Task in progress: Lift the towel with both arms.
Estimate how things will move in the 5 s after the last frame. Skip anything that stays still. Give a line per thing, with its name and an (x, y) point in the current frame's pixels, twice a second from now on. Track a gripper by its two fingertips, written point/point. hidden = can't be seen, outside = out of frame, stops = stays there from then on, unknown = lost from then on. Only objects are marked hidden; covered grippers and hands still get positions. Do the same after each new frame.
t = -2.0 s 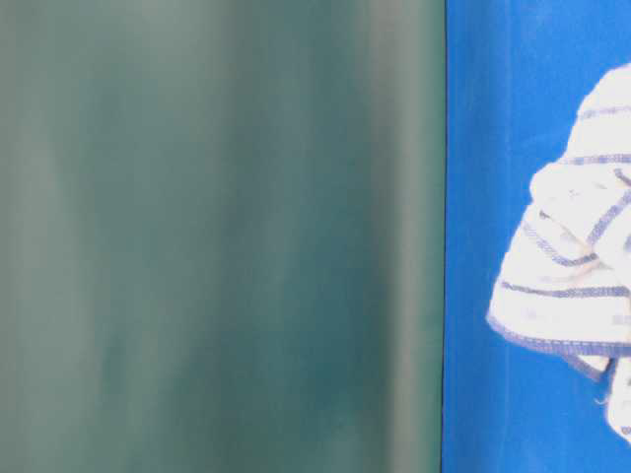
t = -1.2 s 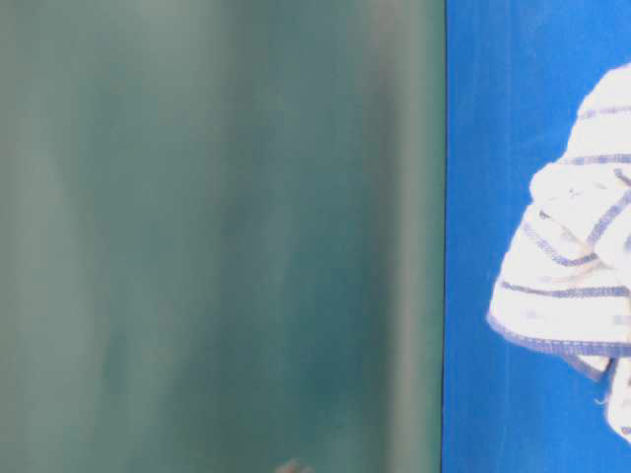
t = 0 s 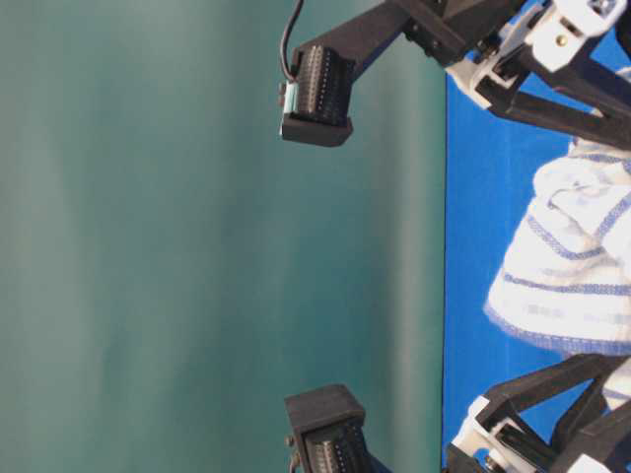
white towel with blue stripes: (586, 256) (466, 258) (346, 260) (216, 262) (143, 258) (453, 227) (577, 217) (582, 219) (582, 219) (582, 219) (582, 224)
left gripper: (623, 360)/(629, 394) (472, 371)/(480, 396) (322, 383)/(329, 397) (163, 394)/(169, 400) (12, 397)/(19, 404) (20, 389)/(32, 396) (134, 380)/(146, 389) (289, 364)/(299, 376) (428, 343)/(439, 360) (568, 323)/(578, 343) (620, 320)/(625, 329)
right gripper: (629, 144)/(629, 122) (468, 148)/(472, 131) (305, 152)/(313, 141) (175, 156)/(187, 148) outside (18, 173)/(30, 166) (121, 153)/(133, 145) (277, 141)/(286, 131) (425, 143)/(431, 130) (574, 145)/(576, 129) (627, 154)/(629, 146)

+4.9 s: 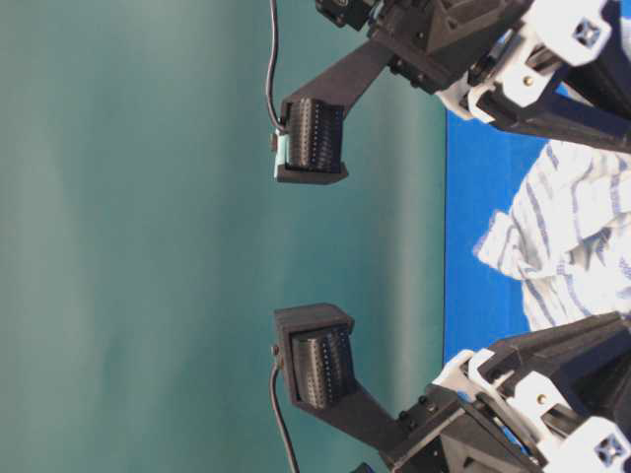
white towel with blue stripes: (582, 222) (584, 235) (386, 276) (218, 272) (123, 267) (137, 275) (487, 195) (580, 172) stops
left gripper: (627, 319)/(629, 328) (590, 322)/(599, 333) (290, 368)/(300, 378) outside outside outside outside (148, 343)/(161, 353) (332, 308)/(361, 333) (540, 277)/(585, 314) (620, 265)/(629, 301)
right gripper: (629, 150)/(629, 142) (610, 171)/(621, 163) (266, 212)/(276, 205) outside outside outside outside (141, 153)/(155, 142) (342, 75)/(362, 57) outside outside

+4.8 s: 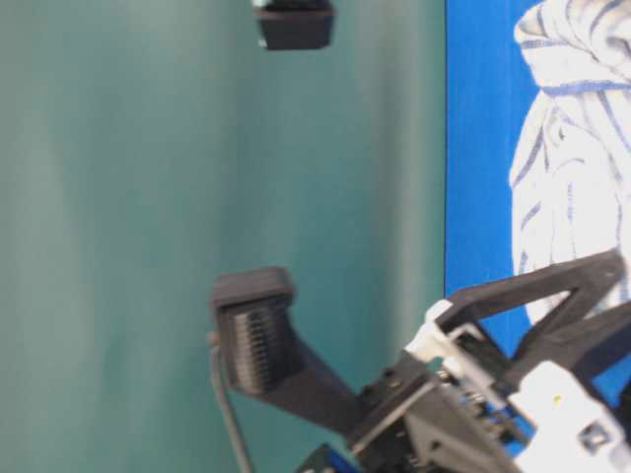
white towel with blue stripes: (580, 172) (581, 175) (582, 177) (442, 240) (222, 282) (171, 290) (163, 295) (474, 236) (588, 264) stops
left gripper: (621, 260)/(629, 304) (618, 271)/(629, 299) (615, 282)/(627, 294) (301, 373)/(310, 384) (46, 460)/(54, 466) outside outside outside (211, 403)/(229, 419) (441, 352)/(473, 385) (602, 336)/(629, 371)
right gripper: outside outside (621, 47)/(629, 37) (341, 141)/(352, 132) (49, 167)/(59, 158) outside outside outside (212, 128)/(228, 115) (475, 140)/(485, 127) (629, 166)/(629, 153)

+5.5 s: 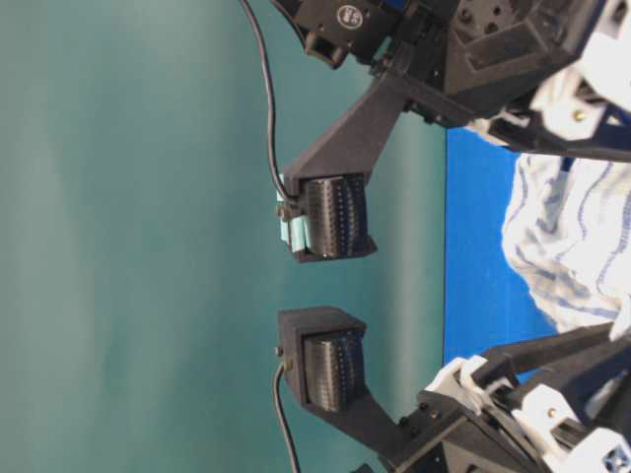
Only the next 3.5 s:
white towel with blue stripes: (586, 258) (495, 272) (404, 286) (203, 281) (118, 291) (193, 286) (501, 246) (570, 264)
left gripper: (627, 327)/(629, 337) (461, 371)/(467, 382) (294, 416)/(303, 427) (77, 430)/(86, 438) outside outside outside (5, 424)/(17, 436)
right gripper: (629, 166)/(629, 156) (448, 185)/(453, 175) (265, 205)/(274, 195) (3, 222)/(12, 214) outside outside outside outside

